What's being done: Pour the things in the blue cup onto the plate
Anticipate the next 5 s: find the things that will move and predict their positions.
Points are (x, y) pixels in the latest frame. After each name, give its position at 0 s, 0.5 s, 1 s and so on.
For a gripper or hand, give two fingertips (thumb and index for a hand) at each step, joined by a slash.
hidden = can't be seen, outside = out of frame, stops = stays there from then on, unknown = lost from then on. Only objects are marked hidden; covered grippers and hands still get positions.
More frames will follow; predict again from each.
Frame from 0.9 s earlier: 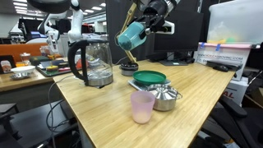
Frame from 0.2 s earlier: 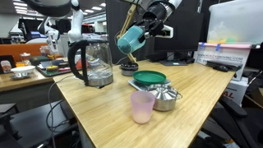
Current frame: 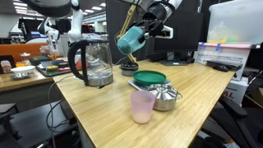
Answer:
translucent blue cup: (131, 40) (133, 33) (136, 35) stops
black robot gripper: (141, 41)/(134, 28) (142, 33)/(134, 21) (145, 35)/(135, 23) stops
human hand: outside outside outside outside outside outside (33, 23)/(36, 28) (61, 20)/(76, 28) (70, 22)/(87, 29) (67, 25)/(81, 32) (75, 27)/(89, 33)

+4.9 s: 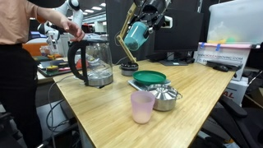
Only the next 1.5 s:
human hand: (67, 29)/(79, 36) (97, 23)/(116, 27) (112, 21)/(129, 24) (121, 19)/(135, 23)

